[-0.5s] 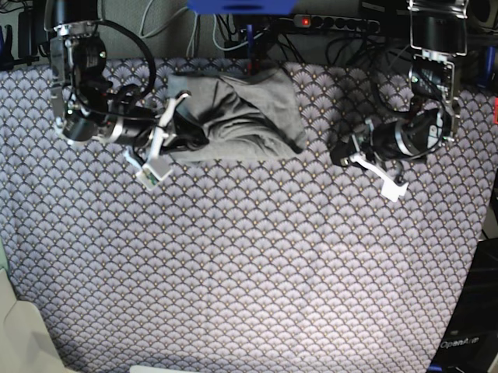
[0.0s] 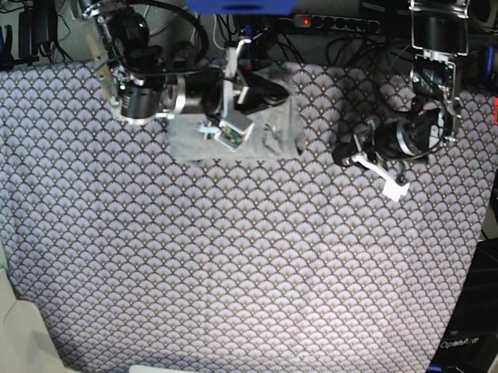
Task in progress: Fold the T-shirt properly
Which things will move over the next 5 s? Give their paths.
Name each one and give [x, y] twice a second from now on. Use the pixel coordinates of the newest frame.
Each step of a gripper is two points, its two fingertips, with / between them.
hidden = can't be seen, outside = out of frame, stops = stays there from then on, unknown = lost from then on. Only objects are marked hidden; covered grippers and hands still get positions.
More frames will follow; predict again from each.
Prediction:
grey T-shirt: [234, 117] [234, 117] [233, 117] [232, 118] [229, 127] [229, 128] [227, 130] [222, 130] [226, 144] [232, 146] [234, 147]
robot's left gripper: [333, 162]/[333, 162] [332, 164]/[332, 164] [314, 150]/[314, 150] [277, 137]/[277, 137] [266, 151]/[266, 151] [264, 179]/[264, 179] [276, 130]/[275, 130] [262, 115]/[262, 115] [274, 166]/[274, 166] [269, 193]/[268, 193] [298, 169]/[298, 169]
robot's right gripper: [282, 95]/[282, 97] [247, 102]/[246, 103] [234, 83]/[233, 84] [238, 61]/[237, 63] [238, 60]/[237, 61] [218, 54]/[218, 55] [218, 52]/[217, 53] [220, 52]/[219, 53] [209, 52]/[208, 53] [177, 66]/[176, 67] [134, 108]/[133, 109]

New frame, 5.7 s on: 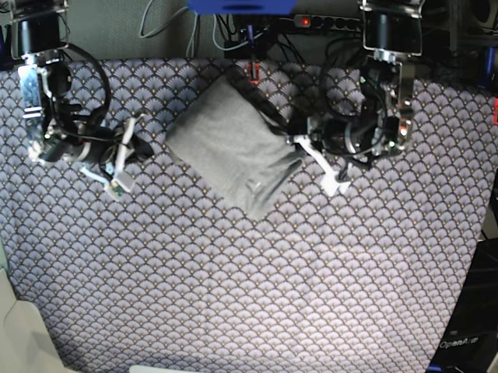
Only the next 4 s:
robot's left gripper: [291, 137]/[290, 137] [266, 170]/[266, 170] [264, 192]/[264, 192] [336, 171]/[336, 171] [358, 110]/[357, 110] [353, 47]/[353, 47] [346, 16]/[346, 16] [342, 0]/[341, 0] outside
robot's right gripper: [150, 154]/[149, 155] [189, 115]/[188, 116] [182, 108]/[181, 109] [124, 93]/[123, 94] [89, 44]/[88, 45] [83, 14]/[82, 15] outside outside outside

